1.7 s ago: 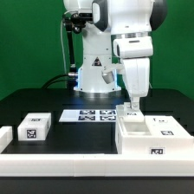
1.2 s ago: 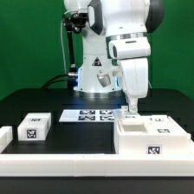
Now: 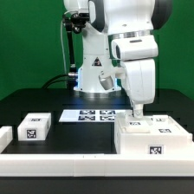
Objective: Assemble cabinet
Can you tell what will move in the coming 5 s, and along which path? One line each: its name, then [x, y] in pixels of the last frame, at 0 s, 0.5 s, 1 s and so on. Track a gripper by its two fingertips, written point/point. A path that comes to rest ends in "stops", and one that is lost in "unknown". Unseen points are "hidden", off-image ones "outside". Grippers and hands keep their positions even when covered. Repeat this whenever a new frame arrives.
white cabinet door with handle: [132, 121] [135, 124] [136, 126] stops
gripper: [137, 118]/[137, 117] [139, 123]/[139, 122] [141, 124]/[140, 123] [143, 119]/[139, 113] [144, 115]/[139, 108] [146, 110]/[143, 104] [139, 108]/[147, 102] [128, 111]/[151, 106] [127, 111]/[155, 106] [122, 109]/[151, 105] [124, 117]/[153, 113]

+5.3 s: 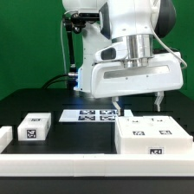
white cabinet door with handle: [137, 127] [137, 127] [137, 127] [137, 127] [133, 126] [133, 126] [127, 112] [126, 111] [124, 113] [124, 114] [131, 120]
white cabinet body: [152, 136] [152, 136] [152, 136] [152, 136] [148, 135] [148, 135] [140, 123] [139, 121] [137, 119] [137, 115] [144, 118]
gripper: [124, 117]/[153, 113] [126, 124]/[155, 121] [119, 130]/[148, 127] [124, 131]/[148, 129] [131, 130]/[141, 129] [131, 128]/[140, 127] [126, 101]/[136, 100] [125, 93]/[135, 93] [124, 89]/[135, 89] [128, 77]/[139, 76] [135, 82]/[147, 81]

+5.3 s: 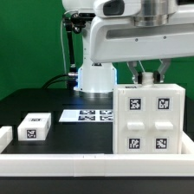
white cabinet door with handle: [135, 124] [138, 125] [141, 125] stops
white cabinet body: [148, 121] [151, 121] [153, 122] stops
gripper: [143, 84]/[155, 83] [148, 84]/[160, 83] [140, 85]/[167, 83] [134, 82]/[171, 79] [102, 59]/[134, 57] [97, 65]/[129, 62] [60, 81]/[90, 78] [44, 95]/[73, 93] [24, 110]/[52, 108] [17, 115]/[45, 113] [20, 122]/[48, 120]

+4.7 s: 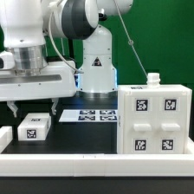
white rectangular cabinet top: [35, 126] [36, 126] [37, 126] [43, 115] [48, 102] [59, 83] [78, 63] [93, 60] [107, 58] [135, 56] [153, 62]
gripper: [19, 118]/[46, 116] [21, 126]/[48, 125] [24, 127]/[47, 126] [25, 125]/[48, 124] [35, 95]/[61, 92] [40, 87]/[67, 85] [53, 67]/[83, 65] [80, 58]/[111, 56] [93, 56]/[125, 55] [122, 55]/[154, 53] [134, 65]/[166, 63]

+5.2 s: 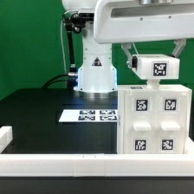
white rectangular cabinet top: [156, 66] [159, 67] [158, 68] [157, 70] [157, 73] [158, 73] [158, 73] [158, 73] [157, 73] [156, 73] [155, 73]
gripper: [137, 67]/[168, 66] [139, 68]/[171, 66] [140, 67]/[171, 65] [138, 71]/[169, 69] [138, 78]/[168, 76] [135, 78]/[171, 76] [135, 79]/[171, 76] [136, 71]/[172, 69] [138, 71]/[170, 69] stops

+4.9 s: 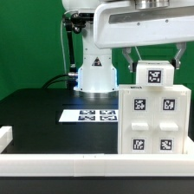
white cabinet door with handle: [139, 125] [142, 127] [142, 127] [143, 127] [141, 128] stops
white rectangular cabinet top: [155, 73] [154, 74] [156, 74] [159, 74] [158, 75] stops
gripper: [138, 72]/[170, 70] [143, 72]/[170, 70] [147, 73]/[165, 71] [155, 73]/[162, 70] [153, 71]/[164, 68] [150, 61]/[169, 56] [143, 56]/[180, 51] [141, 55]/[180, 49] [148, 53]/[181, 50] [160, 52]/[173, 52] [162, 60]/[162, 58]

